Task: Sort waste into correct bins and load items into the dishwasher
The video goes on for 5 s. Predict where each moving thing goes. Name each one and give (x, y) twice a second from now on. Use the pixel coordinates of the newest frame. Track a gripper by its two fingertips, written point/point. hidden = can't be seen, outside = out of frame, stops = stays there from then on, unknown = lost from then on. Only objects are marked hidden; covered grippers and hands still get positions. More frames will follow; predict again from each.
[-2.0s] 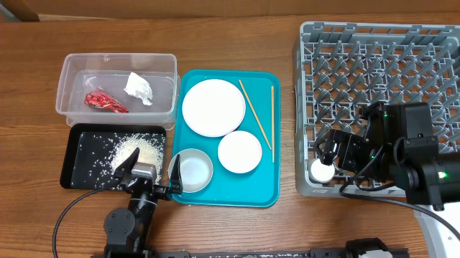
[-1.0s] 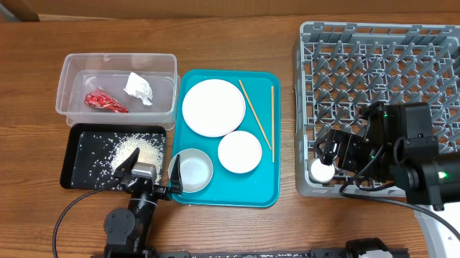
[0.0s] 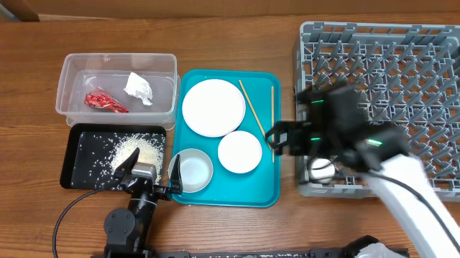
small pink bowl: (239, 152) (239, 152) (244, 153) (302, 100) (408, 82) (425, 105) (395, 111) (377, 115) stops
light grey bowl: (191, 171) (191, 171) (191, 171) (191, 171) (191, 171) (191, 171) (191, 171) (191, 171) (200, 166) (271, 139) (420, 86)
robot's right gripper: (265, 140)/(294, 140) (254, 154)/(271, 153) (266, 156)/(266, 156) (329, 106)/(329, 106) (424, 104)/(424, 104) (435, 117)/(435, 117) (382, 114)/(397, 115) (252, 125)/(270, 123) (215, 171)/(221, 170) (270, 128)/(270, 128) (444, 95)/(444, 95)

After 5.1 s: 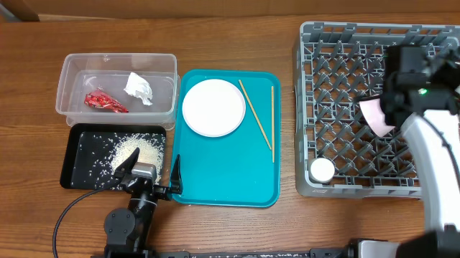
light grey bowl: (449, 75) hidden (444, 97) (422, 113) (416, 119) (416, 121) stops
wooden chopstick: (255, 115) (255, 115) (255, 115) (255, 115) (256, 116) (257, 117) (259, 118) (284, 85) (318, 85) (315, 104) (315, 104)
robot's right gripper: outside outside (451, 116)/(455, 118) (410, 105)/(422, 108) (274, 98)/(291, 98) (257, 127)/(268, 126) (264, 131)/(264, 131) (288, 84)/(288, 84) (313, 102)/(323, 102) (257, 109)/(273, 107) (264, 125)/(276, 124)

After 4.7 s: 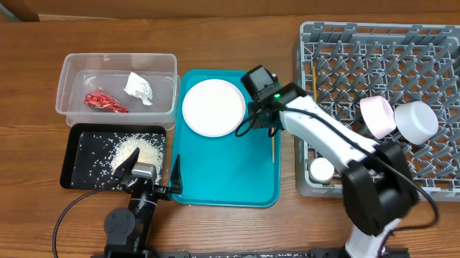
wooden chopstick: (272, 124) (267, 123) (287, 117) (306, 111) (316, 120) (316, 120) (316, 120) (316, 120) (316, 120) (316, 120) hidden
pale pink plate: (213, 108) (213, 108) (213, 108) (213, 108) (213, 108) (213, 108) (224, 111) (331, 44) (402, 39) (379, 54) (367, 64)
robot's right gripper: (259, 118)/(273, 117) (268, 125)/(269, 125) (272, 106)/(272, 106) (307, 90)/(313, 90) (256, 97)/(274, 95) (242, 119)/(252, 121) (257, 113)/(257, 113) (370, 61)/(371, 61) (423, 61)/(423, 61) (392, 59)/(397, 60) (337, 61)/(361, 60)

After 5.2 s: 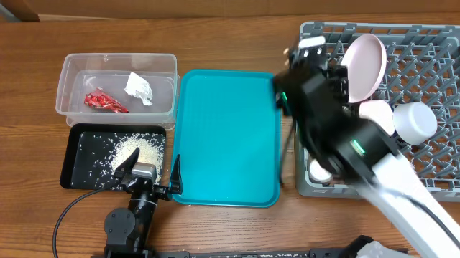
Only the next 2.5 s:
robot's right gripper: (284, 77)/(327, 70) (265, 134)/(310, 110) (336, 113)/(391, 105) (352, 137)/(396, 141) (330, 144)/(367, 143) (328, 144)/(364, 144)

